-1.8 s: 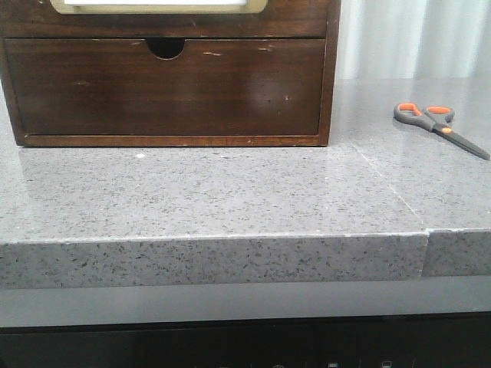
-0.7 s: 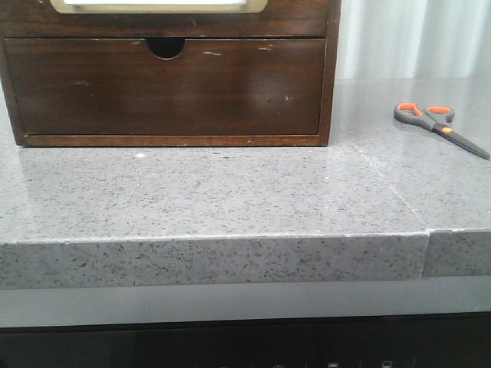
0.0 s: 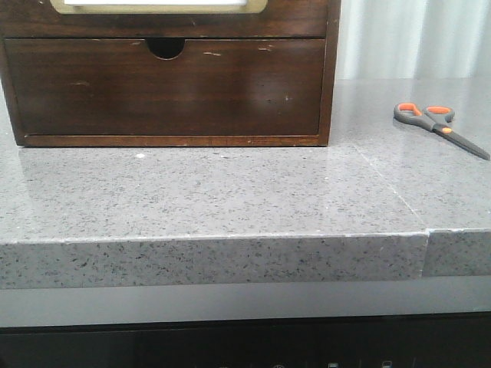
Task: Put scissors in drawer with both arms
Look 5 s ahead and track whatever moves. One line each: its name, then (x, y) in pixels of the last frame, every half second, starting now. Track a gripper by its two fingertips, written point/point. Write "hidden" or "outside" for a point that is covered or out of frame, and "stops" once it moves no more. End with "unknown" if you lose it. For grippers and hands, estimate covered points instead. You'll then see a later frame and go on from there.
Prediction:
wooden drawer with white handle: (163, 18) (163, 18) (163, 18) (163, 18) (163, 18) (163, 18) (163, 18) (166, 19) (173, 23) (180, 27) (186, 31)
left gripper: outside outside outside outside outside (77, 44)/(73, 0) (93, 33)/(89, 0) (100, 22)/(96, 0) (76, 30)/(72, 6) (47, 64)/(43, 48) (14, 97)/(11, 87)

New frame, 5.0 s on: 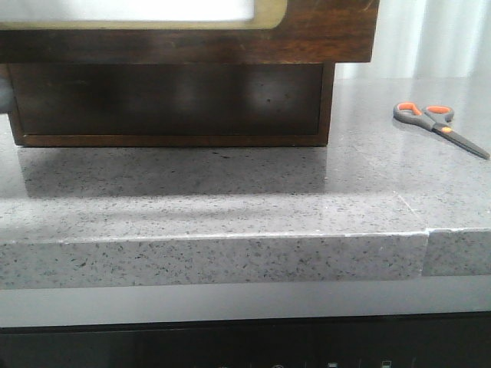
grey and orange scissors: (436, 125) (436, 125) (436, 125) (436, 125) (436, 125) (436, 125) (435, 125) (444, 68) hidden hidden hidden
right gripper: outside outside outside outside outside (443, 119)/(471, 118) (437, 136)/(462, 134) (453, 81)/(468, 83) outside outside outside

